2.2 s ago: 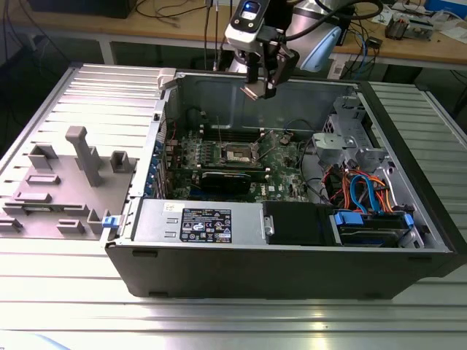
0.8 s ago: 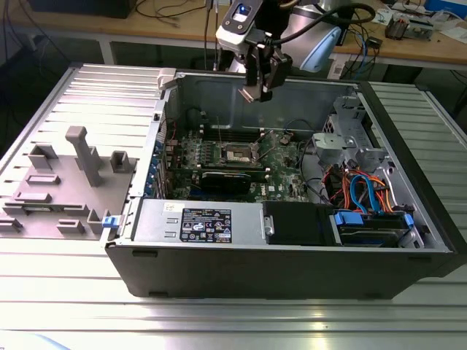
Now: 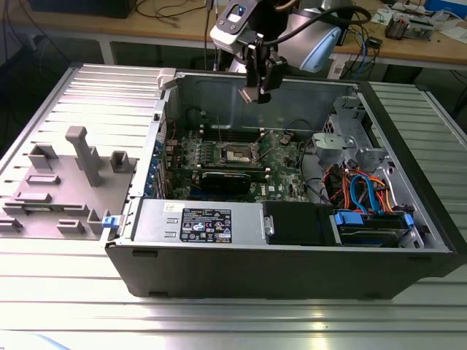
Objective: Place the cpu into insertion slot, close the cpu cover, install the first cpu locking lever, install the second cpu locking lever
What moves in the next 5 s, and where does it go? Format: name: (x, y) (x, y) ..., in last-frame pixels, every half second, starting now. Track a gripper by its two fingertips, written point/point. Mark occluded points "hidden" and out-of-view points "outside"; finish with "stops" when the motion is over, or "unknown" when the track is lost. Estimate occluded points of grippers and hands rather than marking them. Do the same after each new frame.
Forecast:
square metallic CPU chip: (253, 94) (253, 94) (253, 94) (253, 94) (252, 94) (253, 95) (253, 96) (253, 97) (254, 99) (255, 102) (254, 105)
gripper: (262, 101)/(252, 88) (261, 102)/(252, 88) (261, 102)/(252, 88) (261, 102)/(252, 88) (261, 102)/(252, 88) (261, 102)/(252, 89) (260, 104)/(253, 90) (259, 105)/(253, 91) (259, 107)/(254, 93) (257, 110)/(255, 96) (256, 113)/(255, 99)

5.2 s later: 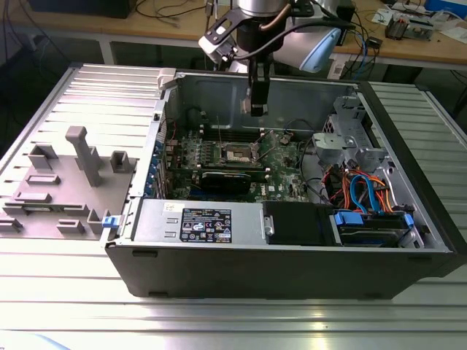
square metallic CPU chip: (254, 106) (253, 108) (253, 109) (253, 109) (252, 111) (251, 114) (250, 117) (249, 120) stops
gripper: (256, 115)/(255, 101) (256, 116)/(255, 102) (255, 117)/(255, 103) (255, 117)/(255, 103) (255, 117)/(255, 103) (254, 119)/(253, 104) (251, 124)/(250, 110) (250, 128)/(249, 114) (249, 130)/(248, 115) stops

